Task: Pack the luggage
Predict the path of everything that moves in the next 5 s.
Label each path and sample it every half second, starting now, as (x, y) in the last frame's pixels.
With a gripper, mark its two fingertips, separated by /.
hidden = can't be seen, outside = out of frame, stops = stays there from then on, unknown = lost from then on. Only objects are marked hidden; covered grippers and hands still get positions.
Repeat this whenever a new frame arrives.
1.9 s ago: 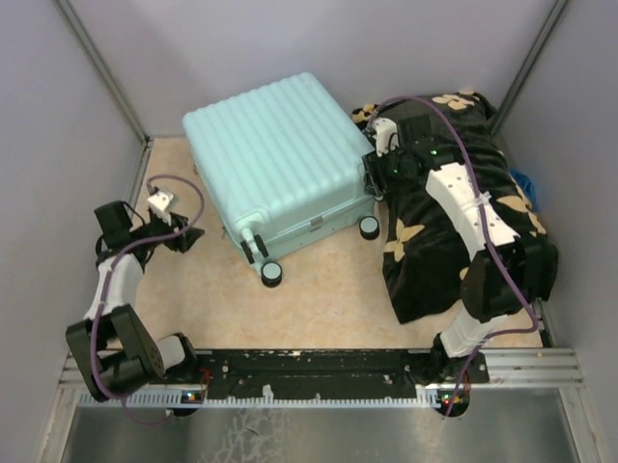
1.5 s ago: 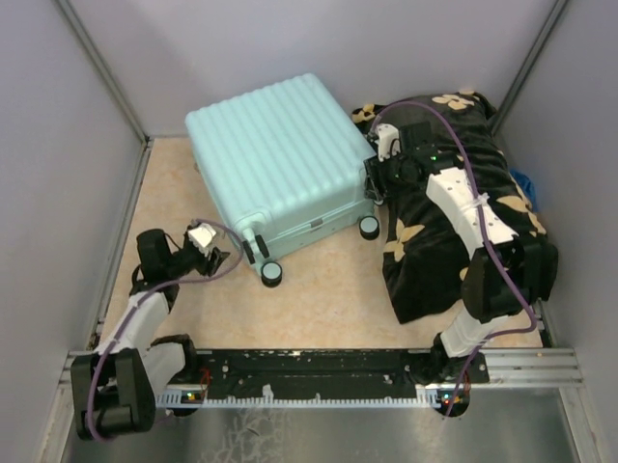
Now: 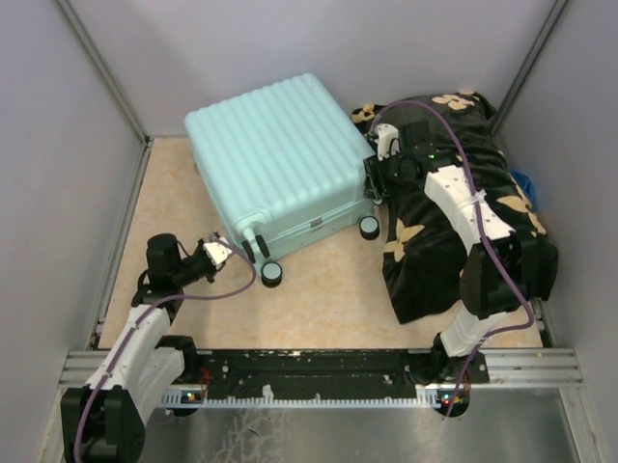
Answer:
light blue hard-shell suitcase: (280, 171) (277, 173) (274, 175) (273, 175) (274, 174) (271, 174) (272, 174) (272, 174) (270, 173) (260, 173) (258, 174)
robot's left gripper: (236, 252)/(236, 252) (242, 264)/(242, 264) (248, 269)/(248, 269) (272, 270)/(272, 270) (285, 264)/(286, 265) (298, 266)/(306, 291) (288, 203)/(297, 234) (205, 90)/(229, 93) (154, 108)/(177, 109) (145, 143)/(168, 146) (178, 112)/(199, 134)
robot's right gripper: (364, 195)/(376, 189) (365, 192)/(376, 186) (364, 192)/(376, 186) (364, 191)/(376, 185) (369, 183)/(380, 175) (363, 187)/(375, 180) (375, 185)/(399, 174) (356, 239)/(362, 235) (338, 223)/(342, 220) (334, 190)/(341, 185) (340, 225)/(347, 212)

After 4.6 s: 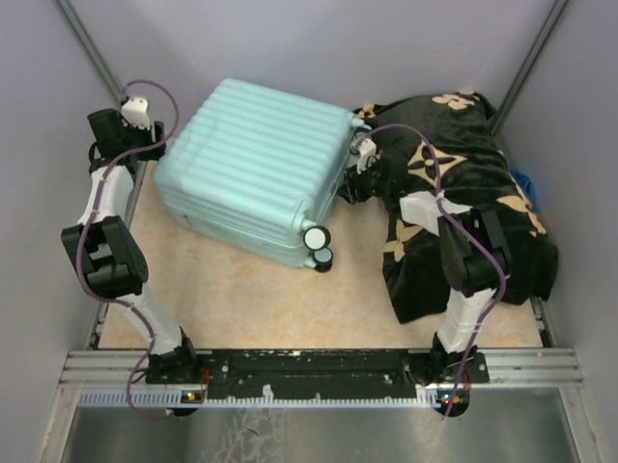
light blue hard-shell suitcase: (258, 174) (258, 174) (258, 174) (258, 174) (258, 174) (258, 174) (258, 174) (256, 174) (251, 177) (246, 182) (244, 183)
robot's left gripper: (141, 139)/(167, 144) (203, 118)/(221, 144) (254, 155)/(262, 186) (260, 159)/(268, 190) (315, 196)/(309, 234) (337, 217)/(326, 252) (330, 227)/(322, 248) (327, 229)/(319, 247) (312, 240)/(303, 258) (278, 256)/(264, 287) (303, 210)/(303, 237)
robot's right gripper: (336, 192)/(345, 185) (338, 233)/(344, 222) (320, 247)/(323, 240) (313, 243)/(313, 241) (315, 241)/(315, 241) (319, 239)/(319, 239) (326, 230)/(326, 230) (339, 201)/(339, 201) (338, 192)/(338, 192) (324, 217)/(324, 217) (325, 215)/(325, 215)

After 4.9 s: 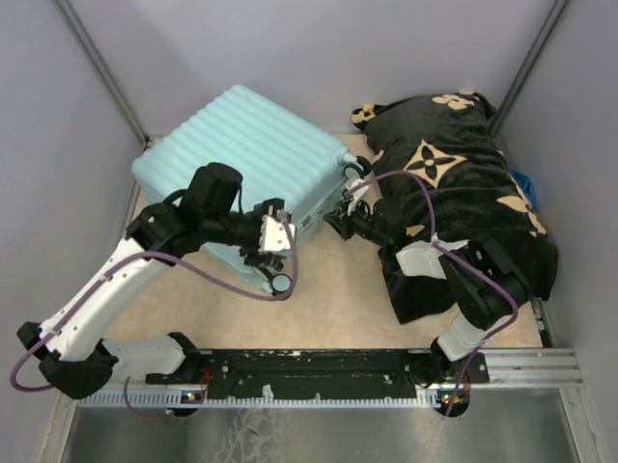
robot's left gripper: (291, 222)/(288, 256) (301, 222)/(299, 243) (288, 234)/(284, 247) (286, 241)/(282, 250) (285, 246)/(280, 254) (282, 243)/(276, 254) (226, 166)/(245, 197) (141, 181)/(170, 174) (158, 181)/(178, 175) (191, 127)/(207, 130) (198, 116)/(219, 126)
robot's right gripper: (324, 216)/(324, 216) (329, 213)/(329, 213) (340, 205)/(340, 205) (355, 186)/(355, 186) (349, 168)/(349, 168) (332, 161)/(332, 161) (328, 159)/(339, 148) (326, 158)/(341, 142) (329, 178)/(344, 160) (323, 216)/(339, 195) (311, 240)/(321, 218)

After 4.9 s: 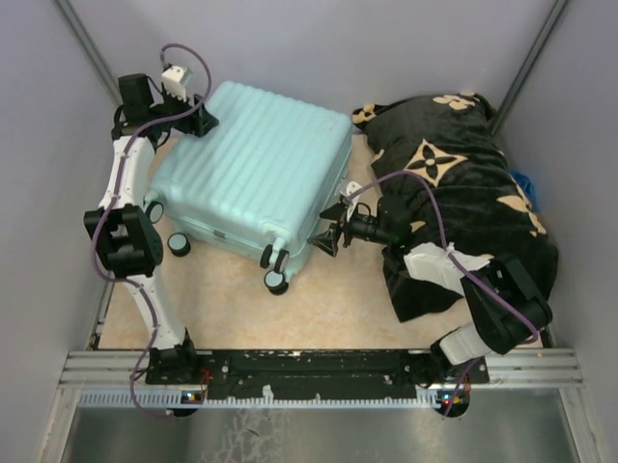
light blue hard-shell suitcase: (255, 178) (255, 178) (255, 178) (253, 178) (252, 178) (242, 177) stops
robot's left gripper: (200, 112)/(219, 121) (198, 137)/(220, 157) (204, 156)/(224, 174) (226, 184)/(246, 205) (178, 190)/(201, 204) (221, 243)/(236, 262) (218, 248)/(231, 262) (220, 248)/(230, 259) (219, 249)/(227, 264) (218, 251)/(225, 269) (214, 251)/(219, 271)
robot's right gripper: (308, 239)/(319, 216) (321, 253)/(325, 238) (307, 251)/(310, 242) (307, 245)/(307, 245) (291, 251)/(291, 251) (275, 253)/(275, 253) (262, 253)/(262, 253) (279, 236)/(279, 236) (318, 199)/(318, 199) (320, 201)/(320, 201) (328, 200)/(328, 200)

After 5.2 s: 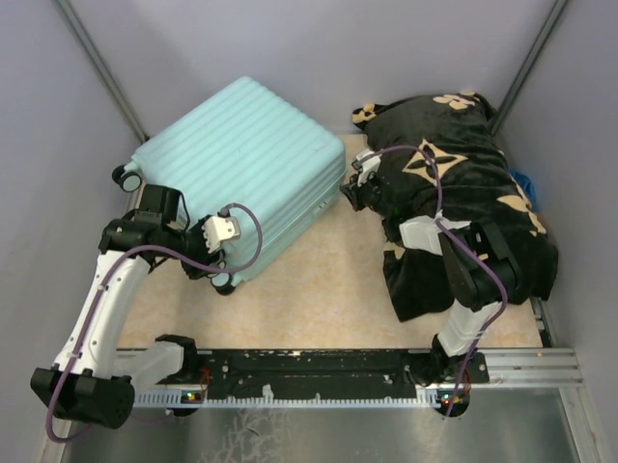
light blue hard-shell suitcase: (239, 176) (239, 176) (239, 176) (239, 176) (241, 177) (253, 179) (260, 180) (254, 183) stops
robot's left gripper: (214, 251)/(219, 271) (214, 251)/(219, 271) (213, 247)/(220, 268) (193, 207)/(220, 230) (167, 200)/(190, 193) (179, 183)/(198, 179) (190, 145)/(210, 150) (195, 126)/(217, 140) (201, 141)/(223, 159) (219, 158)/(237, 183) (220, 158)/(238, 184)
robot's right gripper: (343, 187)/(343, 187) (348, 167)/(348, 167) (337, 153)/(344, 146) (331, 120)/(348, 108) (323, 148)/(337, 137) (335, 175)/(350, 158) (333, 210)/(348, 190) (315, 247)/(324, 226) (314, 263)/(318, 252) (306, 263)/(307, 258) (305, 261)/(305, 260)

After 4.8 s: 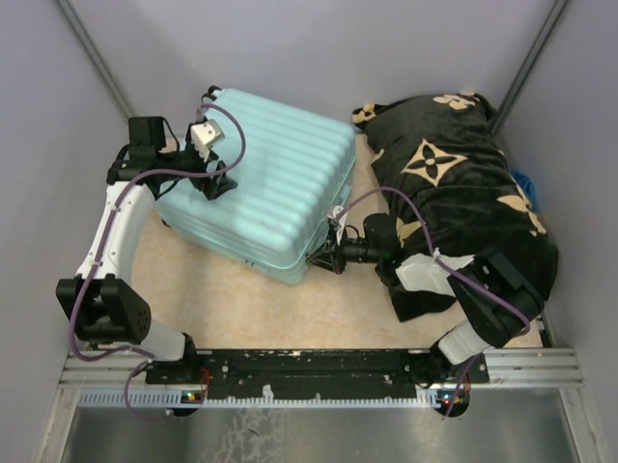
light blue hard-shell suitcase: (254, 183) (254, 183) (254, 183) (255, 179) (256, 177) (248, 177) (228, 177) (220, 177) stops
robot's left gripper: (220, 158)/(238, 184) (222, 158)/(239, 184) (221, 157)/(239, 183) (224, 150)/(241, 178) (326, 189)/(331, 226) (337, 204)/(349, 236) (273, 206)/(287, 238) (297, 232)/(313, 262) (290, 229)/(309, 253) (293, 235)/(299, 242) (292, 252)/(292, 252)
robot's right gripper: (306, 261)/(306, 261) (305, 259)/(305, 259) (327, 227)/(327, 227) (345, 188)/(345, 188) (342, 187)/(342, 187) (339, 187)/(339, 187) (298, 214)/(298, 214) (300, 211)/(300, 211) (300, 209)/(300, 209) (302, 209)/(302, 209) (327, 198)/(327, 198)

